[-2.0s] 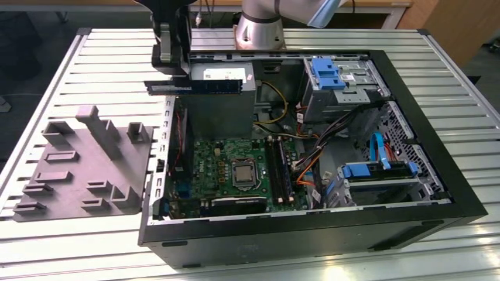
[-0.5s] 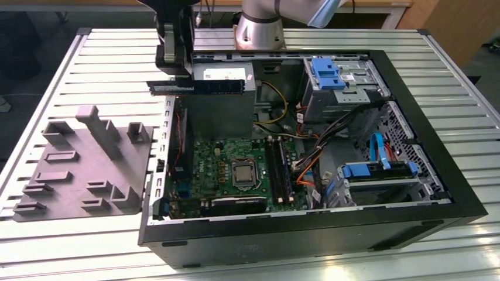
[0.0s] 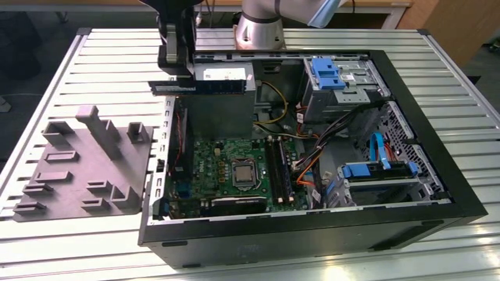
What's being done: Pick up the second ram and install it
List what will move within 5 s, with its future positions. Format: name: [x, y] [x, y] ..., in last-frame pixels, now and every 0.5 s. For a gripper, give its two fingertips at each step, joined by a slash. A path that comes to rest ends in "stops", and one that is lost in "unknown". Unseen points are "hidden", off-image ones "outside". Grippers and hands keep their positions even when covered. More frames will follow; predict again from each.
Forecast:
blue RAM stick: [197, 87] [199, 88] [201, 89] [202, 89] [206, 89] [209, 90] [212, 90] [216, 91] stops
gripper: [187, 82]/[186, 83] [188, 82]/[188, 83] [190, 83]/[190, 84] [192, 84]/[192, 85] [196, 84]/[195, 85] [201, 85]/[201, 86] [204, 85]/[204, 86] [207, 86]/[206, 87] [208, 87]/[208, 88] stops

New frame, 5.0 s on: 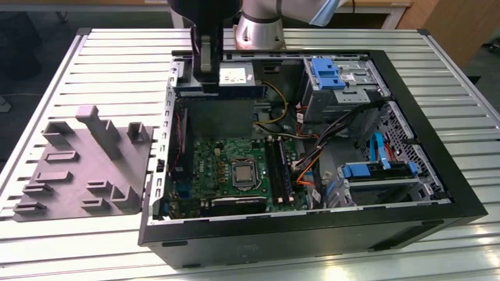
blue RAM stick: [219, 92] [223, 94] [227, 96] [230, 97] [232, 97] [233, 98] [234, 100] [234, 101] [235, 103] stops
gripper: [210, 88]/[210, 89] [215, 89]/[215, 90] [219, 91]/[219, 92] [222, 92]/[222, 93] [223, 92]/[223, 93] [224, 93]/[224, 94] [225, 95]/[225, 95] [225, 96]/[225, 97] [225, 98]/[225, 99] stops

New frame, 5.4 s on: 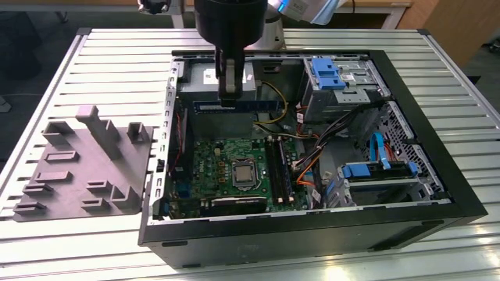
blue RAM stick: [236, 107] [237, 108] [239, 110] [240, 111] [240, 111] [240, 112] [241, 112] [241, 113] stops
gripper: [228, 102]/[228, 103] [228, 103]/[228, 104] [231, 106]/[232, 107] [232, 106]/[232, 107] [232, 107]/[232, 108] [232, 107]/[232, 108] [232, 108]/[232, 109] [232, 109]/[232, 110] [232, 110]/[232, 111] stops

